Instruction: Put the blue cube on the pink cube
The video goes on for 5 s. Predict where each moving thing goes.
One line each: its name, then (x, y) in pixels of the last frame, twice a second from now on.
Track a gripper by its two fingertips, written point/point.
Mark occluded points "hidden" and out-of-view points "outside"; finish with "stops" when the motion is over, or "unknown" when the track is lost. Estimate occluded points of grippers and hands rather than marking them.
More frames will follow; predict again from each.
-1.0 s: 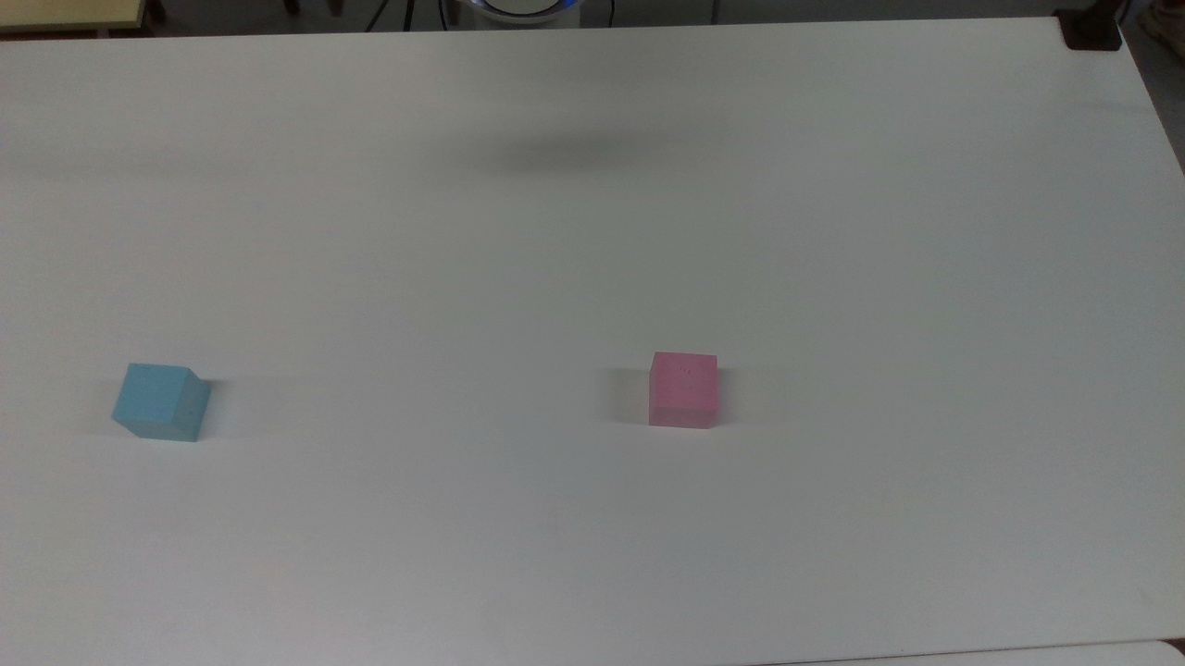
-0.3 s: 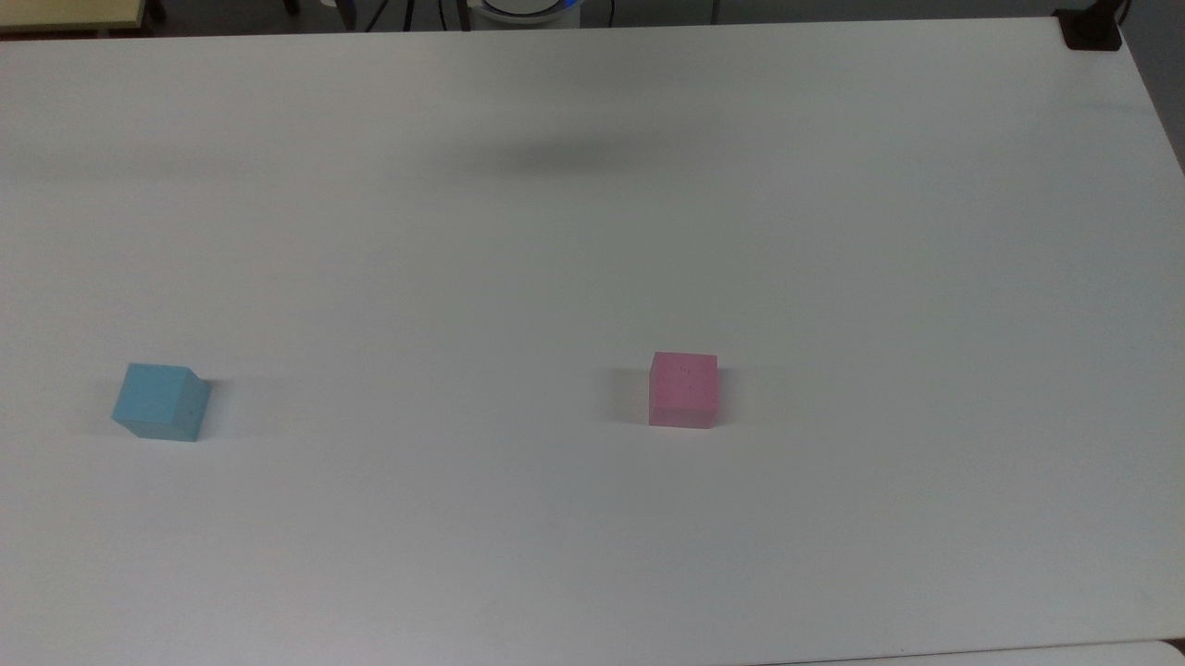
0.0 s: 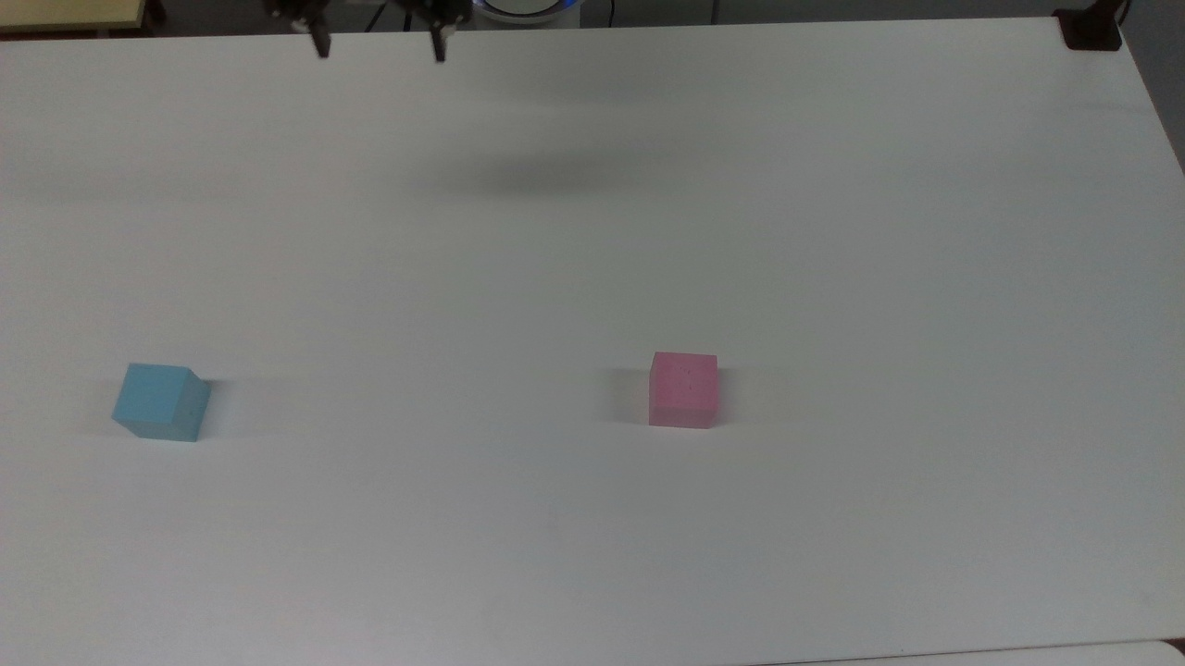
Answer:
blue cube: (163, 401) (163, 401) (163, 401) (162, 401) (150, 398) (160, 365) (397, 297) (584, 303) (670, 336) (692, 365) (697, 389)
black two-finger gripper: (324, 55)/(441, 61) (166, 226)/(271, 243) (86, 321)/(183, 347) (106, 377)/(193, 405) (110, 391)/(176, 422) (116, 359)/(188, 390) (355, 309)/(436, 319) (544, 317)/(621, 324) (635, 353)/(701, 359) (657, 378)/(724, 386) (662, 398)/(730, 407)

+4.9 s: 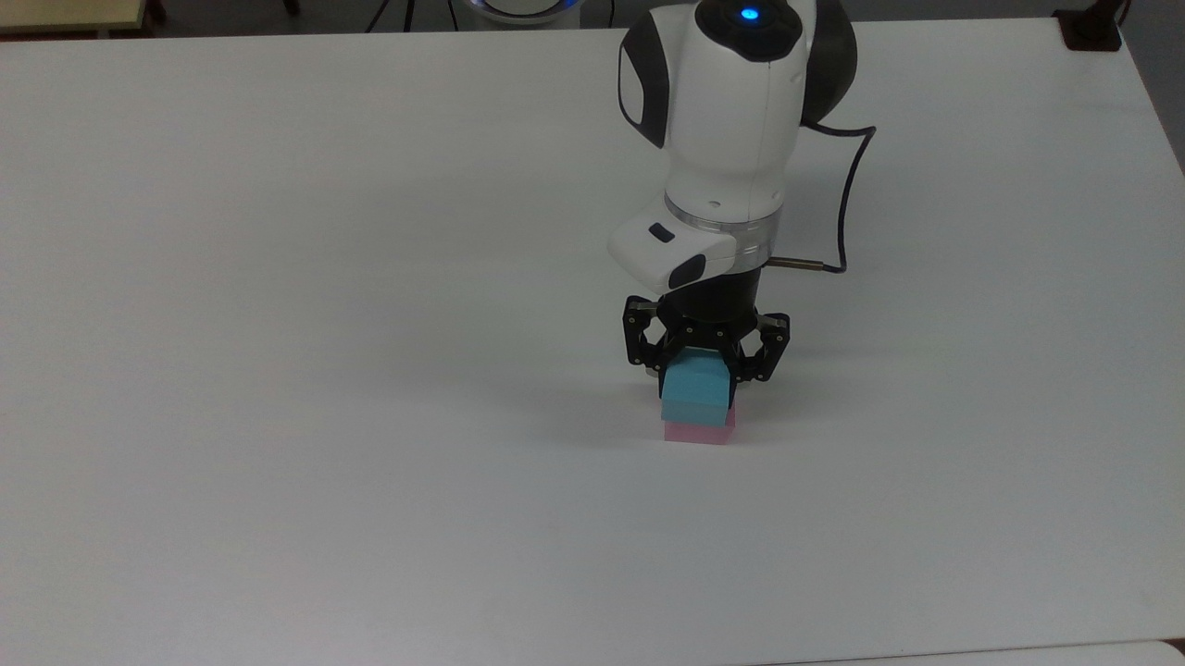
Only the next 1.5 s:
black two-finger gripper: (661, 396)/(729, 405) (665, 405)/(734, 412) (657, 400)/(749, 412) (654, 368)/(758, 381)

